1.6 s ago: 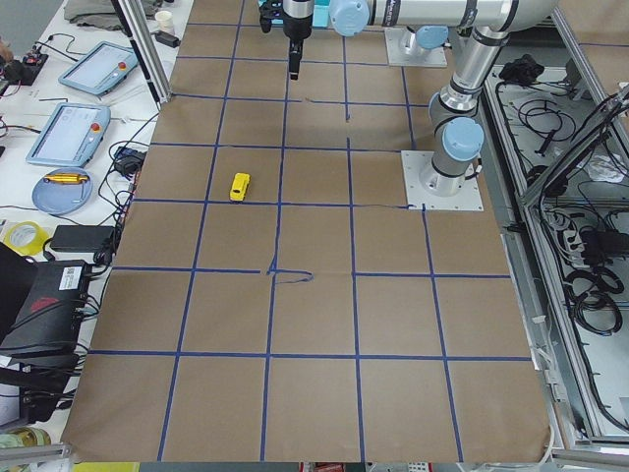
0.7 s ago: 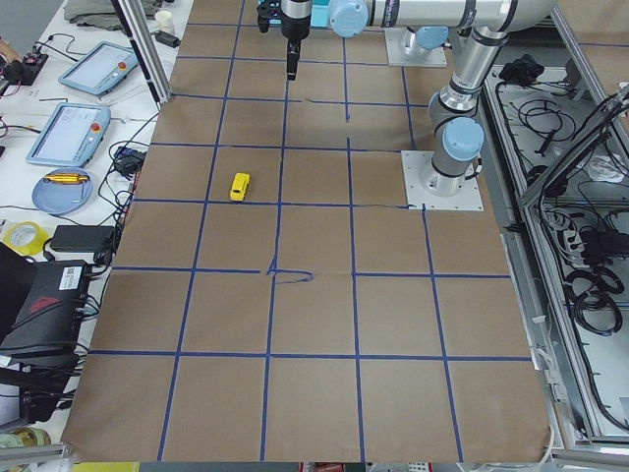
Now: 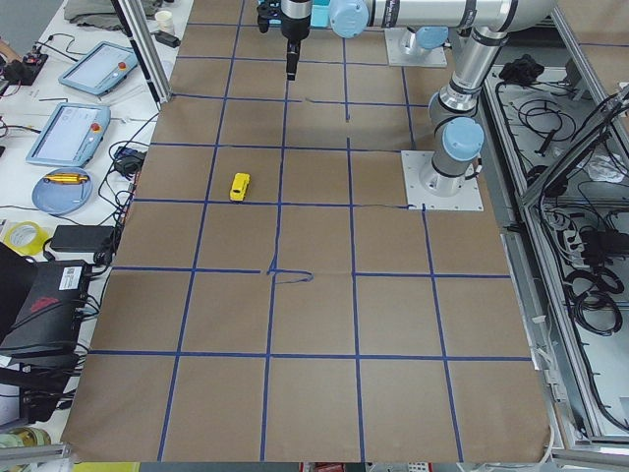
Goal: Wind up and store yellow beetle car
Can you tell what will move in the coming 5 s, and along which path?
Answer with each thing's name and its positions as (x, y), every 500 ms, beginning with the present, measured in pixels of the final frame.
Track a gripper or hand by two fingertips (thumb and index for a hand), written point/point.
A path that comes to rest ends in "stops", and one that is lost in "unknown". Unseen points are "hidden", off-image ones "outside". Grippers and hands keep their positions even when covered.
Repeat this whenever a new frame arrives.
human hand: (15, 61)/(21, 59) (21, 55)/(28, 53) (27, 48)/(35, 46) (23, 47)/(31, 47) (16, 46)/(24, 48) (12, 42)/(21, 42) (17, 46)/(25, 48) (16, 44)/(25, 45) (15, 41)/(23, 41) (18, 45)/(26, 46) (20, 48)/(28, 50)
robot's left gripper: (291, 81)/(294, 60) (291, 80)/(294, 60) (291, 80)/(294, 60) (291, 80)/(294, 60) (285, 85)/(293, 64) (270, 102)/(286, 84) (255, 131)/(281, 121) (241, 154)/(268, 154) (231, 166)/(256, 172) (225, 175)/(250, 179) (225, 181)/(250, 184)

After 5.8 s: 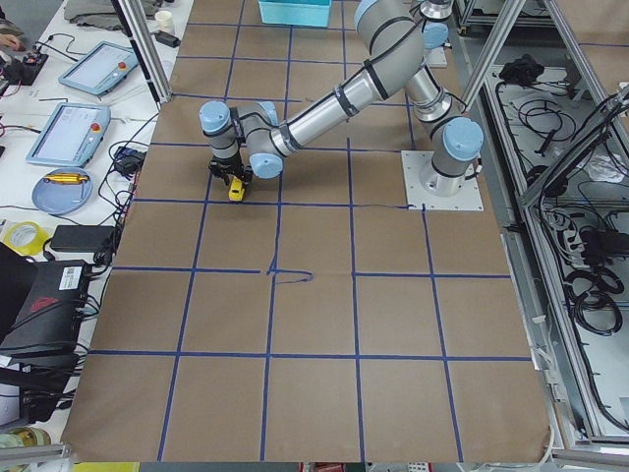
yellow beetle toy car: (238, 187) (237, 187) (237, 187) (237, 188) (238, 189) (238, 193) (238, 198) (238, 203) (238, 207) (238, 212) (238, 214)
robot's left gripper: (229, 184)/(245, 187) (233, 186)/(246, 188) (233, 186)/(245, 188) (234, 187)/(246, 188) (234, 188)/(246, 189) (234, 196)/(247, 197) (235, 201)/(247, 201) (235, 203)/(247, 203) (235, 207)/(247, 207) (234, 211)/(247, 212) (234, 216)/(247, 216)

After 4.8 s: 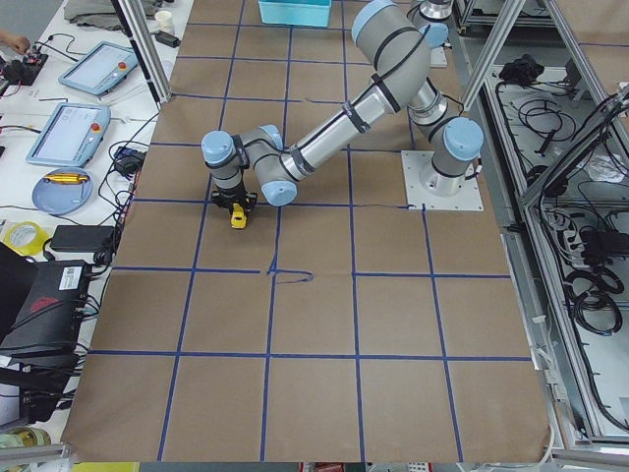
yellow beetle toy car: (238, 214) (238, 213) (239, 211) hidden hidden hidden (258, 52) hidden hidden (258, 50) (258, 50)
human hand: (19, 51)/(26, 53) (20, 49)/(27, 52) (20, 48)/(27, 50) (18, 52)/(26, 53) (16, 55)/(23, 56) (13, 59)/(21, 58) stops
robot's left gripper: (234, 214)/(247, 215) (234, 216)/(247, 216) (233, 216)/(249, 216) (227, 214)/(253, 214) (227, 213)/(253, 214) (226, 212)/(253, 212) (231, 186)/(258, 181) (246, 144)/(272, 132) (260, 102)/(276, 85) (288, 82)/(294, 64) (296, 82)/(297, 63)
robot's right gripper: (305, 1)/outside (305, 1)/outside (305, 1)/outside (305, 1)/outside (305, 1)/outside (303, 0)/outside outside (287, 8)/outside (274, 29)/(262, 16) (272, 39)/(255, 28) (269, 41)/(251, 33)

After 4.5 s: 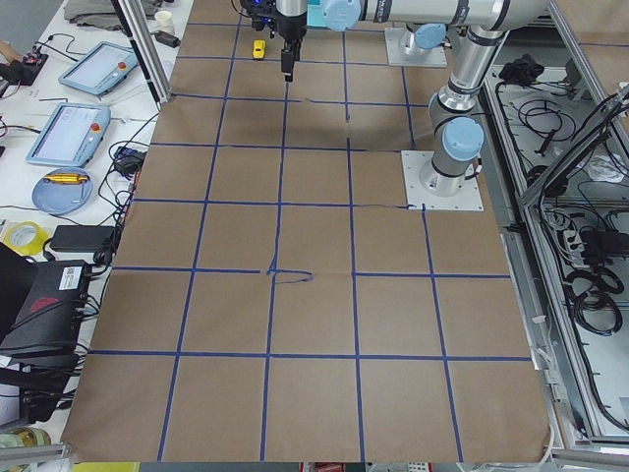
yellow beetle toy car: (258, 50) (258, 50) (259, 50) (260, 50) (260, 46) (256, 28) (253, 10) hidden hidden hidden hidden
robot's right gripper: (271, 39)/(255, 29) (269, 41)/(251, 33) (270, 47)/(252, 41) (270, 51)/(253, 46) (266, 52)/(257, 49) (257, 36)/(248, 33) (259, 2)/outside outside outside outside (306, 3)/(292, 4)

